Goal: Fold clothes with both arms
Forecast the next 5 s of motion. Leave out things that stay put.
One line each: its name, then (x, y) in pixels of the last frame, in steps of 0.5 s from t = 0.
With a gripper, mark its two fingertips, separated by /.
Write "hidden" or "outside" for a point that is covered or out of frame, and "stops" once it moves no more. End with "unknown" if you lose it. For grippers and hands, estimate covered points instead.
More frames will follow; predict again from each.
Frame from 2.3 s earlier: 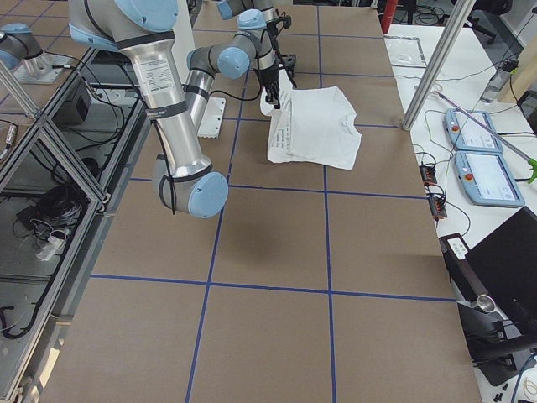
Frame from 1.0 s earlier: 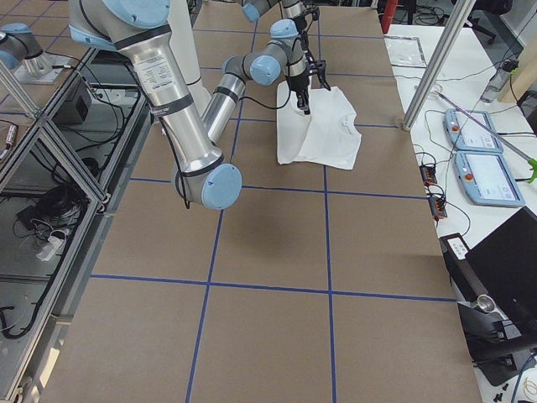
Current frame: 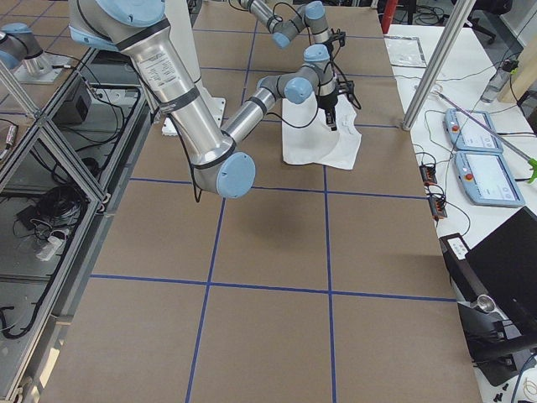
white T-shirt: (321, 128) (321, 127) (321, 127) (321, 127) (321, 127) (321, 127) (321, 127) (319, 124) (315, 121) (312, 117) (317, 112)
robot's left gripper: (333, 77)/(333, 77) (333, 81)/(333, 81) (333, 81)/(333, 81) (333, 79)/(333, 81) (327, 70)/(322, 79) (298, 79)/(295, 85) (291, 85)/(288, 91) (289, 87)/(287, 92) (288, 91)/(288, 91) (297, 75)/(297, 76) (333, 59)/(333, 59)
robot's right gripper: (334, 129)/(334, 130) (341, 142)/(341, 142) (343, 143)/(343, 144) (344, 142)/(344, 147) (343, 134)/(344, 148) (343, 132)/(344, 147) stops

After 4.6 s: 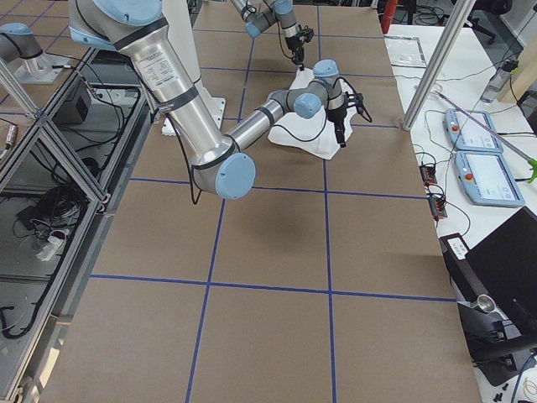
white T-shirt: (311, 117) (317, 111) (324, 105) (330, 99) (331, 98) (331, 98) (331, 98) (331, 98) (330, 98) (323, 104) (315, 110)
robot's left gripper: (301, 72)/(301, 72) (337, 59)/(337, 59) (352, 68)/(352, 68) (353, 63)/(350, 70) (350, 59)/(346, 69) (350, 59)/(346, 69) (349, 59)/(345, 69) stops
robot's right gripper: (343, 132)/(343, 147) (341, 130)/(342, 145) (333, 120)/(333, 135) (330, 106)/(329, 120) (329, 111)/(328, 123) (323, 119)/(323, 129) (322, 123)/(322, 130) (321, 124)/(321, 130) (319, 128)/(319, 128) (301, 127)/(301, 127) (274, 124)/(274, 124)

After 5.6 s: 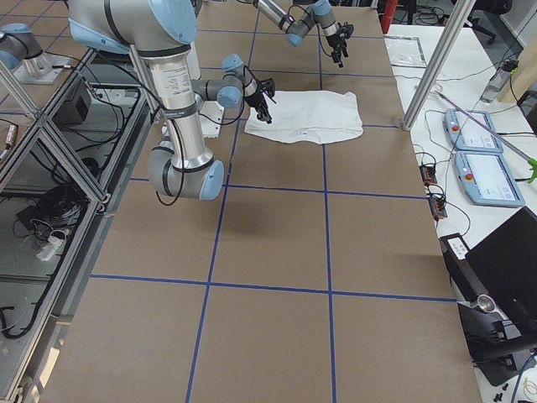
robot's left gripper: (346, 59)/(341, 68) (346, 59)/(341, 68) (346, 59)/(341, 68) (346, 59)/(341, 68) (346, 59)/(341, 68) (345, 59)/(340, 68) (345, 59)/(340, 69) (345, 59)/(340, 68) (330, 56)/(326, 62) (293, 62)/(291, 64) (269, 80)/(269, 81)
robot's right gripper: (271, 121)/(271, 123) (290, 108)/(290, 120) (302, 110)/(303, 121) (303, 118)/(304, 128) (303, 122)/(304, 131) (307, 129)/(309, 137) (305, 150)/(309, 158) (300, 129)/(303, 140) (286, 113)/(288, 128) (278, 116)/(277, 134) (277, 116)/(276, 133)

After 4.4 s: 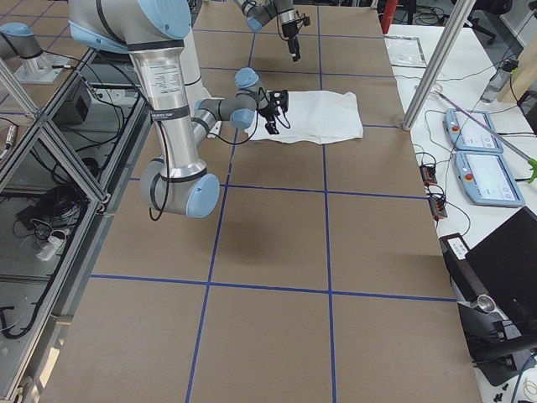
robot's left gripper: (299, 60)/(296, 63) (271, 77)/(271, 79) (264, 87)/(264, 89) (258, 91)/(258, 93) stops
robot's right gripper: (279, 116)/(278, 133) (277, 116)/(276, 133) (277, 116)/(276, 133) (277, 116)/(276, 134) (277, 116)/(276, 134) (277, 117)/(276, 134) (276, 117)/(275, 134) (270, 116)/(264, 133) (260, 119)/(250, 134) (256, 121)/(246, 134) (256, 121)/(245, 133)

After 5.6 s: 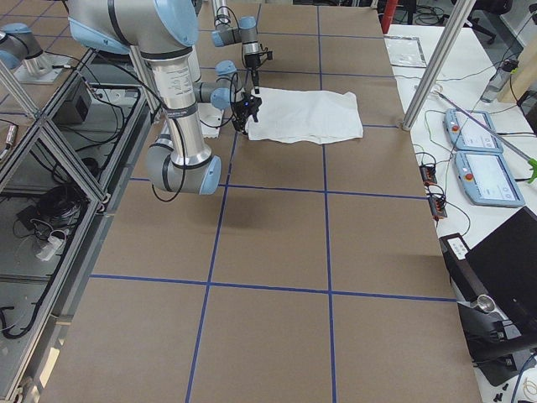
white T-shirt: (306, 116) (306, 116) (306, 116) (306, 116) (297, 113) (287, 109) (281, 107) (282, 109) (284, 110) (288, 109) (289, 110)
robot's left gripper: (257, 95)/(257, 95) (257, 95)/(257, 95) (258, 95)/(257, 95) (257, 94)/(257, 94) (257, 93)/(257, 93) (250, 80)/(250, 80) (239, 56)/(239, 56) (256, 61)/(256, 61) (283, 73)/(283, 73) (295, 83)/(295, 83) (296, 84)/(296, 84)
robot's right gripper: (256, 123)/(246, 134) (256, 124)/(246, 134) (256, 124)/(249, 131) (258, 122)/(251, 129) (256, 121)/(255, 122) (254, 110)/(253, 111) (241, 91)/(240, 93) (261, 90)/(260, 91) (291, 96)/(290, 97) (306, 103)/(306, 105) (309, 109)/(308, 110)

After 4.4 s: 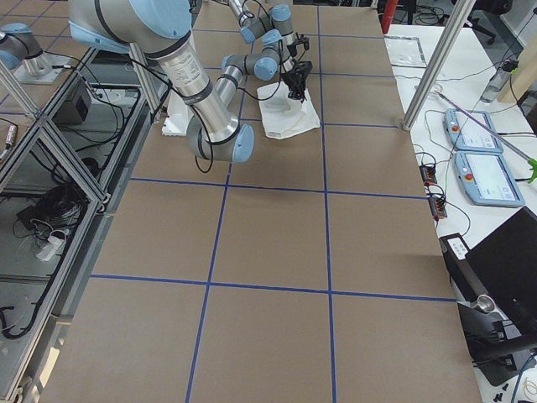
robot's left gripper: (295, 82)/(295, 83) (296, 84)/(296, 84) (296, 86)/(296, 86) (296, 87)/(296, 88) (308, 67)/(305, 74) (314, 56)/(309, 63) (314, 55)/(309, 63) (311, 58)/(307, 66) (295, 77)/(292, 86) (296, 84)/(294, 95) (319, 74)/(319, 85)
robot's right gripper: (305, 102)/(304, 103) (309, 108)/(308, 109) (309, 112)/(309, 113) (310, 110)/(308, 115) (310, 98)/(305, 112) (299, 104)/(295, 116) (316, 115)/(313, 125) (339, 113)/(338, 124) stops

